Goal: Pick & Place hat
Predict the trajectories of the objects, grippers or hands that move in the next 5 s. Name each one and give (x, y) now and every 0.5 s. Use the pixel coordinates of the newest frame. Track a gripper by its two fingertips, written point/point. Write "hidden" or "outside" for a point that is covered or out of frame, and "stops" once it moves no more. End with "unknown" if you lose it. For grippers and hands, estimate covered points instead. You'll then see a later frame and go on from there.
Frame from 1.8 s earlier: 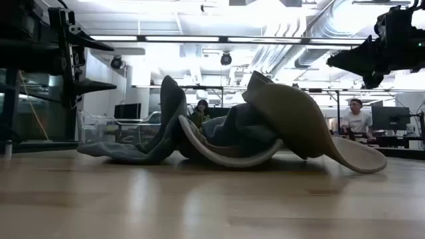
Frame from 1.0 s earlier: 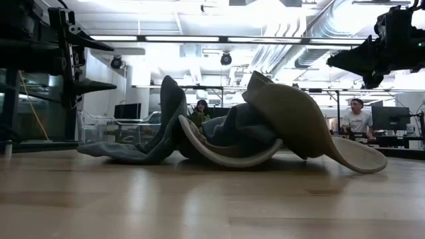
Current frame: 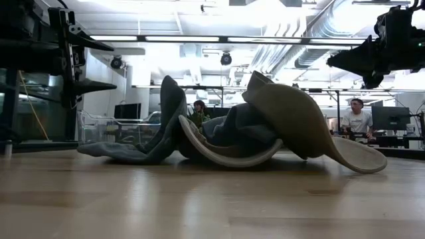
robot's left gripper: (114, 86)/(114, 55) (114, 86)/(114, 55) (114, 86)/(114, 55) (114, 86)/(114, 55) (114, 86)/(114, 55) (114, 86)/(114, 55) (115, 86)/(115, 56) (116, 86)/(118, 56) (118, 69)/(116, 38) (131, 37)/(129, 6) (152, 40)/(146, 24)

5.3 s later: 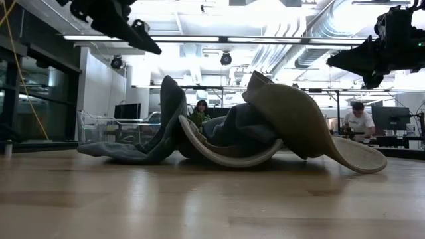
gray baseball cap: (146, 129) (146, 129) (146, 129) (146, 130) (146, 130) (146, 130) (141, 133) (143, 135) (147, 135) (136, 131) (127, 122)
robot's left gripper: (158, 53)/(142, 45) (168, 79)/(145, 82) (174, 83)/(150, 93) (180, 99)/(157, 112) (176, 103)/(164, 110) (174, 104)/(166, 109) (170, 109)/(161, 114) (170, 109)/(162, 113) (164, 113)/(164, 113) (142, 109)/(142, 109) (126, 92)/(126, 92)

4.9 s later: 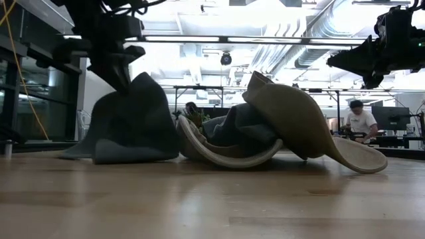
gray baseball cap: (129, 124) (121, 113) (116, 98) (115, 82) (122, 56) (129, 48) (133, 52) (139, 57) (146, 61) (146, 55) (135, 67)
robot's left gripper: (128, 95)/(128, 95) (117, 85)/(117, 85) (113, 75)/(113, 75) (116, 59)/(116, 59) (114, 38)/(114, 38) (123, 35)/(123, 35) (127, 41)/(127, 41) (128, 42)/(128, 42) (137, 48)/(137, 48) (126, 35)/(126, 35) (111, 48)/(111, 48)

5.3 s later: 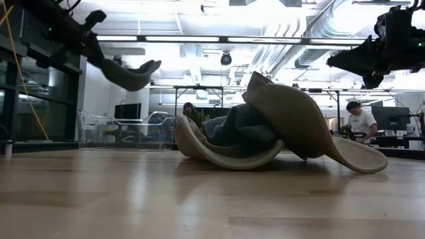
gray baseball cap: (128, 74) (130, 76) (132, 79) (131, 88) (127, 100) (125, 109) (127, 118) (131, 125) (134, 126) stops
robot's left gripper: (106, 62)/(106, 62) (104, 63)/(104, 63) (116, 69)/(116, 69) (113, 80)/(113, 80) (109, 93)/(109, 93) (106, 99)/(106, 99) (113, 111)/(113, 111) (120, 117)/(120, 117) (124, 117)/(124, 117) stops

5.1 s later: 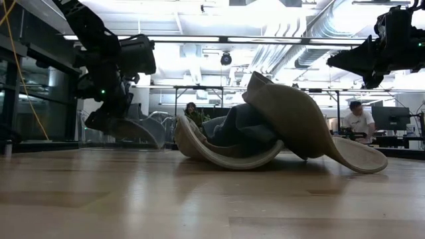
gray baseball cap: (135, 128) (136, 128) (137, 128) (135, 127) (133, 126) (131, 125) (127, 133) stops
robot's left gripper: (125, 120)/(126, 118) (127, 122)/(131, 113) (129, 119)/(133, 111) (130, 111)/(133, 103) (134, 105)/(137, 97) (133, 104)/(137, 96) (131, 106)/(138, 90) (131, 88)/(139, 72) (145, 76)/(156, 58) (152, 73)/(166, 52) (143, 79)/(161, 55)

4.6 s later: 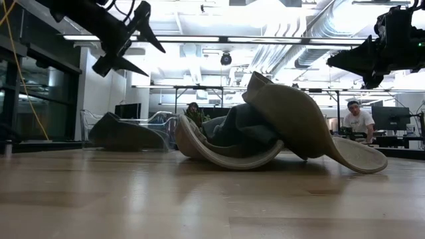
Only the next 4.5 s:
robot's left gripper: (151, 74)/(165, 53) (140, 83)/(160, 59) (137, 102)/(163, 79) (155, 120)/(180, 97) (176, 118)/(195, 98) (176, 106)/(200, 88) (175, 98)/(205, 90) (171, 117)/(204, 112) (175, 126)/(208, 121) (174, 127)/(206, 123)

